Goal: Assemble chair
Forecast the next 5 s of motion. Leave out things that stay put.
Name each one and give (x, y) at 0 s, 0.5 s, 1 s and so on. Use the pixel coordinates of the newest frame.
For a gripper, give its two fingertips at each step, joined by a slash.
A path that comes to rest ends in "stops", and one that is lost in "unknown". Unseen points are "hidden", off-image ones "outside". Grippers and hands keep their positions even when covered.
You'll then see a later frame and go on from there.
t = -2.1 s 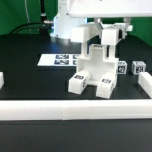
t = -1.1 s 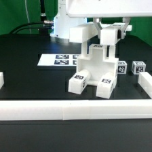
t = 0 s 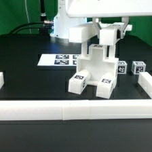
white chair backrest: (100, 32) (100, 31) (99, 34) (98, 38) (92, 46) (88, 51) stops
white chair seat with legs: (94, 71) (94, 71) (94, 71) (94, 71) (89, 72) (85, 73) stops
gripper: (105, 38)/(117, 38) (105, 38)/(118, 38) (106, 38)/(118, 38) (105, 42)/(118, 42) (100, 51)/(113, 52) (95, 61)/(108, 61) (95, 61)/(108, 62) (87, 60)/(115, 62) (91, 38)/(121, 38) (94, 26)/(123, 26) (99, 28)/(125, 27)

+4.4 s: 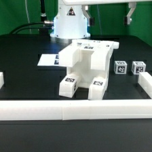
white chair backrest: (88, 52) (88, 52) (88, 52) (88, 52) (88, 52) (85, 55) (82, 58) (81, 58) stops
white chair seat with legs: (85, 73) (85, 73) (85, 73) (85, 73) (85, 73) (82, 77) (80, 80) (78, 80) stops
gripper: (94, 26)/(123, 25) (98, 27)/(125, 26) (98, 29)/(123, 29) (101, 34)/(123, 34) (97, 41)/(119, 42) (91, 48)/(114, 49) (90, 51)/(114, 53) (92, 52)/(116, 53) (119, 49)/(143, 48) (122, 49)/(146, 49) (134, 56)/outside

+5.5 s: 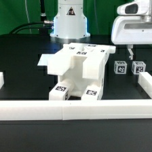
white tagged cube nut: (139, 68) (139, 68) (139, 68) (139, 53) (138, 37) (133, 28) (116, 23) (109, 26) (95, 34) (96, 36) (97, 39)
gripper: (136, 60)/outside (134, 66)/outside (131, 70)/outside (136, 70)/(145, 70) (135, 47)/(145, 47) (132, 34)/(142, 33) (111, 26)/(122, 25) (101, 30)/(113, 29) (88, 37)/(99, 37) (90, 43)/(101, 43) (89, 44)/(100, 43)

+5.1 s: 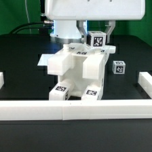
white chair backrest: (80, 58) (80, 58) (80, 58) (79, 58) (74, 59) (73, 59) (73, 59) stops
white chair seat with legs: (77, 80) (77, 80) (77, 80) (76, 80) (71, 81) (71, 81) (71, 81) stops
white tagged cube nut: (97, 40) (97, 40) (99, 41) (98, 43) (93, 44) (92, 44) (91, 44) stops
gripper: (89, 44)/(101, 43) (90, 44)/(102, 43) (92, 45)/(104, 44) (91, 47)/(103, 47) (85, 48)/(97, 47) (85, 48)/(97, 47) (84, 48)/(97, 48) (84, 47)/(96, 48) (84, 47)/(94, 48) (87, 47)/(94, 48) (81, 47)/(101, 49)

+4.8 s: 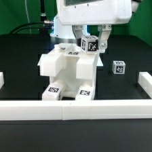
white chair backrest: (72, 59) (72, 59) (72, 59) (72, 59) (72, 59) (72, 59) (74, 59) (76, 59) (79, 58) stops
white chair seat with legs: (70, 81) (70, 81) (70, 81) (70, 81) (70, 81) (70, 81) (71, 81) (73, 80) (75, 80) stops
white tagged cube nut: (90, 44) (90, 45) (90, 45) (90, 45) (90, 45) (90, 45) (91, 45) (93, 45) (94, 45) (95, 45) (96, 45)
gripper: (83, 47)/(99, 49) (77, 47)/(105, 48) (76, 46)/(108, 46) (74, 46)/(105, 45) (77, 46)/(101, 45) (82, 46)/(96, 46) (86, 46)/(100, 46) (88, 46)/(100, 46) (90, 46)/(99, 47) (92, 46)/(100, 47) (86, 45)/(108, 47)

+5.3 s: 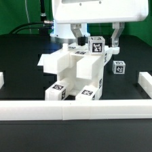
gripper: (83, 45)/(110, 46) (81, 46)/(112, 46) (83, 45)/(113, 44) (81, 45)/(112, 44) (85, 45)/(105, 44) (88, 45)/(102, 44) (90, 44)/(103, 45) (92, 44)/(103, 45) (96, 44)/(101, 46) (97, 44)/(99, 47) (92, 44)/(105, 48)

